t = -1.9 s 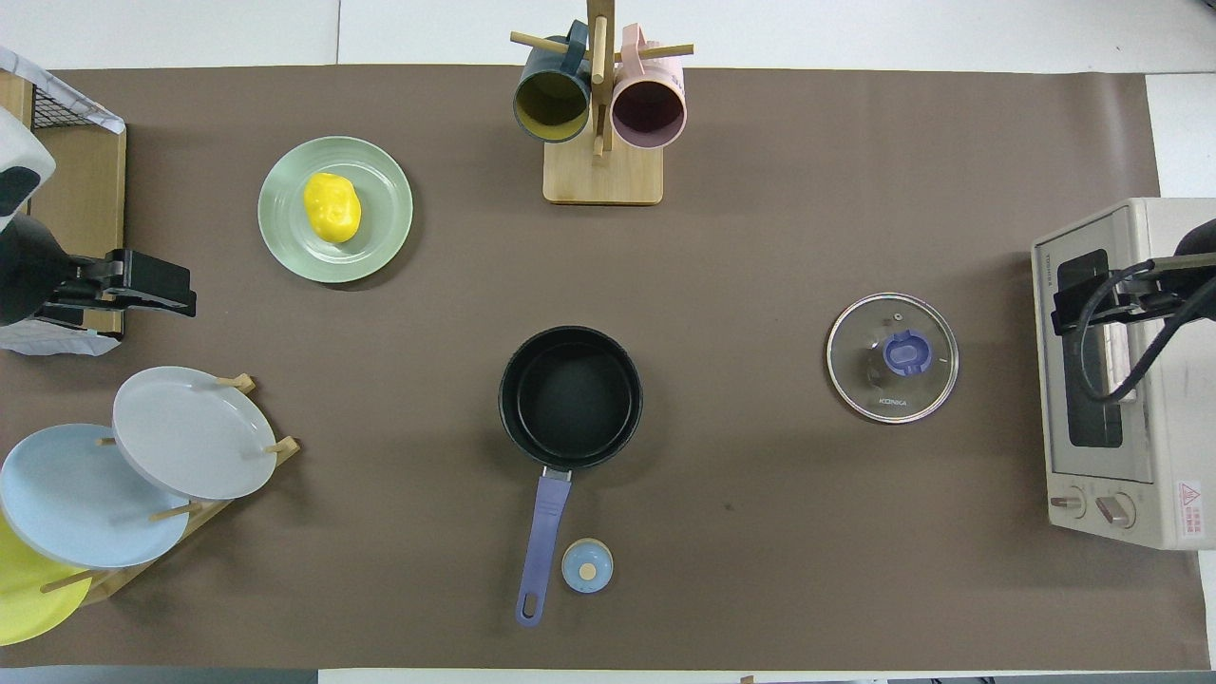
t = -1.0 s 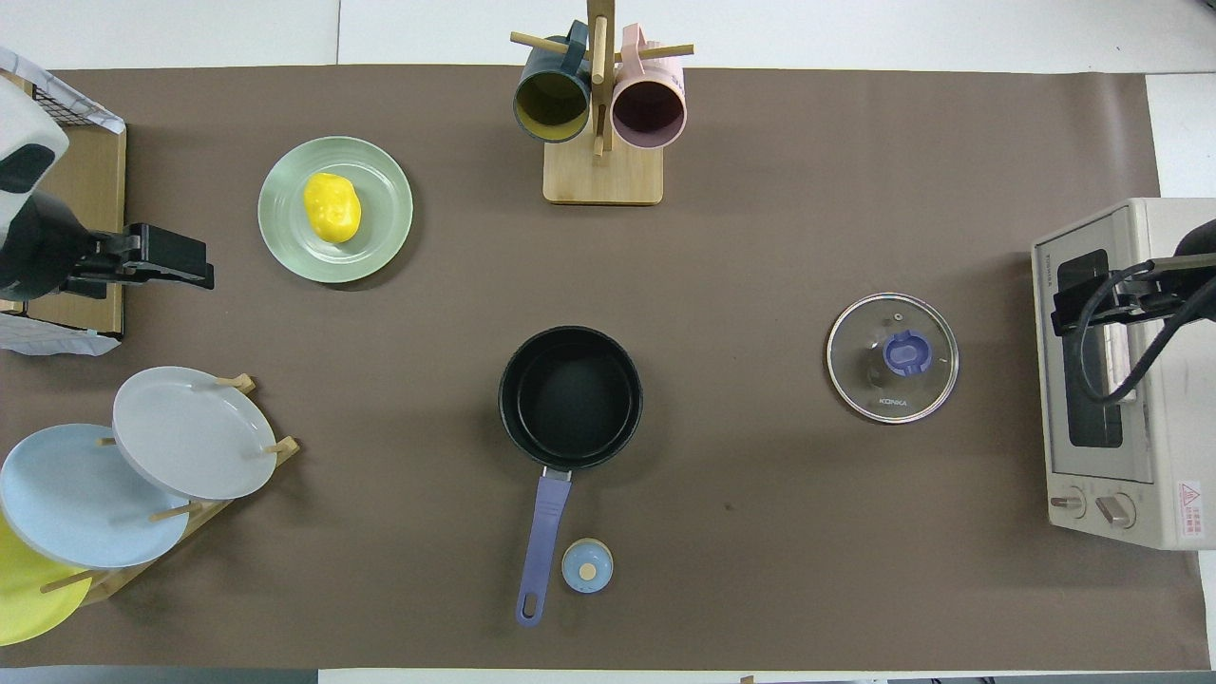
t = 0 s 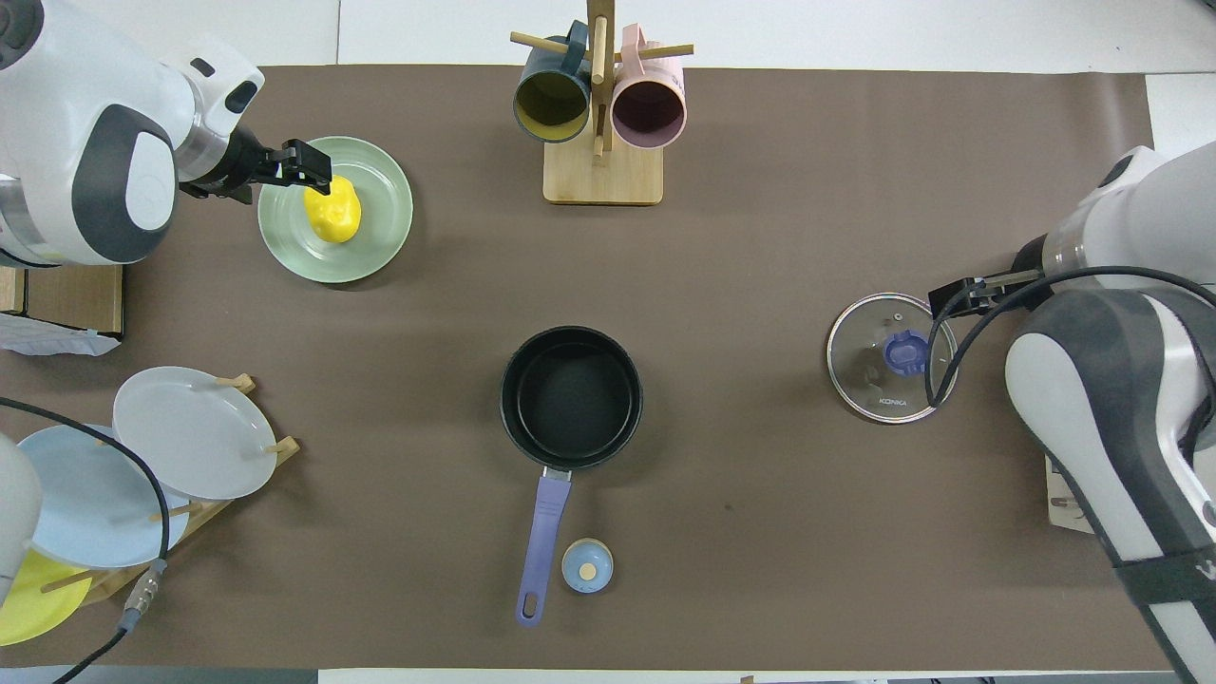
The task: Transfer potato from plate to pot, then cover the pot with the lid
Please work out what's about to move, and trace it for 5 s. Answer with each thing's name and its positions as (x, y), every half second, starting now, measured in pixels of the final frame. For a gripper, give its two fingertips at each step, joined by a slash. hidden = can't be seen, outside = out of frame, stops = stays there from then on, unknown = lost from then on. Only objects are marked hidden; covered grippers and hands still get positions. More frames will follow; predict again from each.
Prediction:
yellow potato: (332, 207) (332, 207) (332, 207) (332, 207) (328, 210) (344, 229) (400, 271) (548, 366) (572, 411) (574, 423) (574, 423)
glass lid with blue knob: (891, 357) (891, 357) (891, 357) (891, 357) (892, 357) (889, 348) (884, 332) (891, 316) (915, 319) (912, 315) (907, 310)
robot's left gripper: (322, 183)/(249, 193) (341, 178)/(273, 183) (350, 187)/(282, 190) (356, 194)/(290, 196) (347, 196)/(302, 198) (331, 188)/(281, 194) (429, 241)/(370, 252) (577, 346)/(525, 352) (592, 388)/(543, 391) (594, 403)/(547, 405) (600, 410)/(549, 411)
robot's right gripper: (1021, 297)/(939, 309) (956, 319)/(886, 330) (943, 343)/(876, 351) (936, 349)/(873, 357) (929, 354)/(875, 361) (924, 352)/(877, 359) (919, 326)/(870, 335) (933, 302)/(878, 315) (961, 306)/(903, 319) (958, 303)/(900, 317) (950, 298)/(891, 312)

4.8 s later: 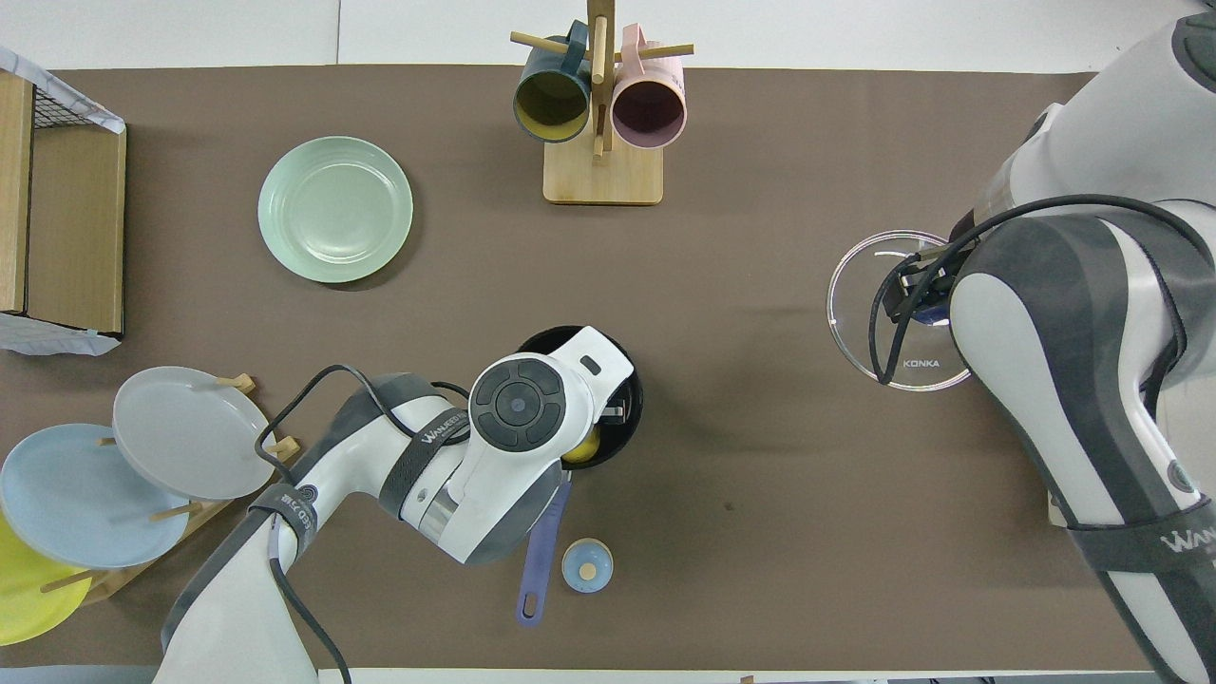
glass lid with blue knob: (908, 310) (905, 311) (897, 313) (750, 325) hidden hidden hidden hidden hidden hidden hidden
robot's left gripper: (597, 410)/(550, 411) (606, 408)/(538, 410) (548, 343)/(472, 349) (322, 269)/(229, 277) (195, 279)/(93, 284) (210, 289)/(107, 291) (208, 300)/(101, 298) (204, 314)/(95, 313) (198, 315)/(89, 314) (203, 319)/(96, 319) (205, 320)/(98, 320)
robot's right gripper: (954, 298)/(895, 311) (950, 298)/(891, 312) (940, 300)/(882, 312) (797, 320)/(736, 325) (627, 364)/(570, 365) (591, 385)/(535, 385) (590, 394)/(536, 392) (585, 399)/(531, 398) (586, 400)/(533, 399) stops

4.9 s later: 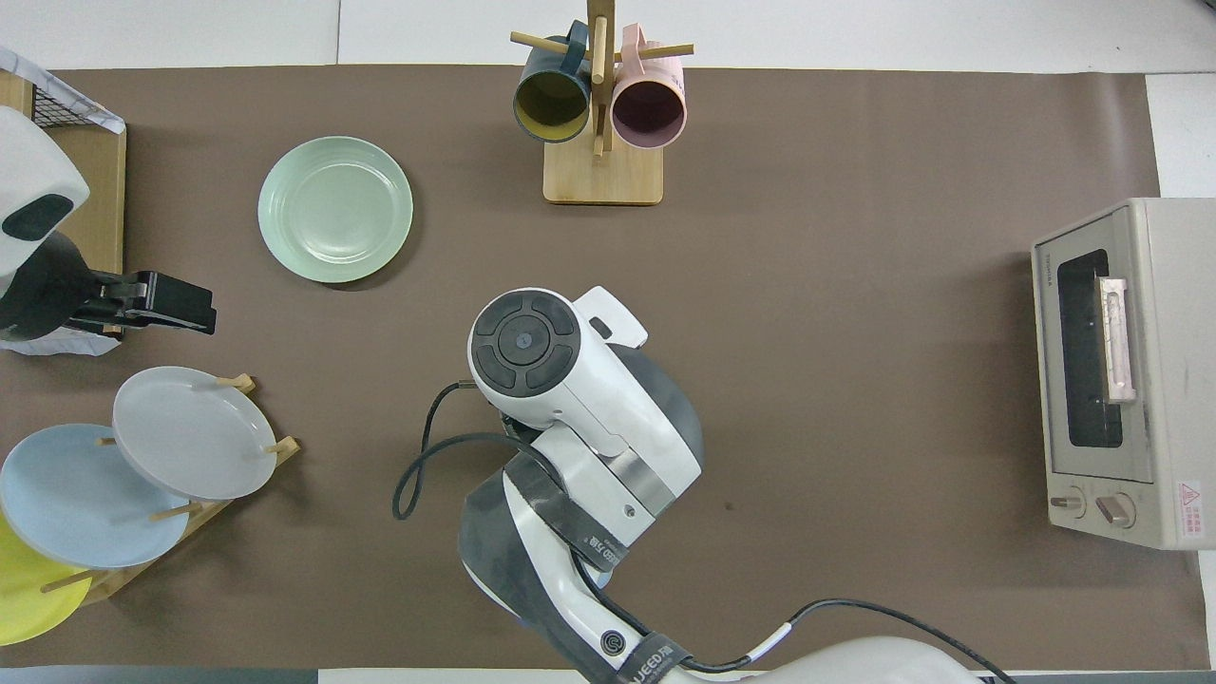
robot's right gripper: (594, 401)/(541, 400) (610, 392)/(535, 389) (659, 343)/(576, 334) (842, 287)/(746, 280) (1054, 289)/(951, 293) (1105, 327)/(1006, 335) (1145, 317)/(1044, 326) (1178, 317)/(1077, 323) (1177, 310)/(1075, 316) (1186, 313)/(1083, 319) (1166, 315)/(1066, 321)

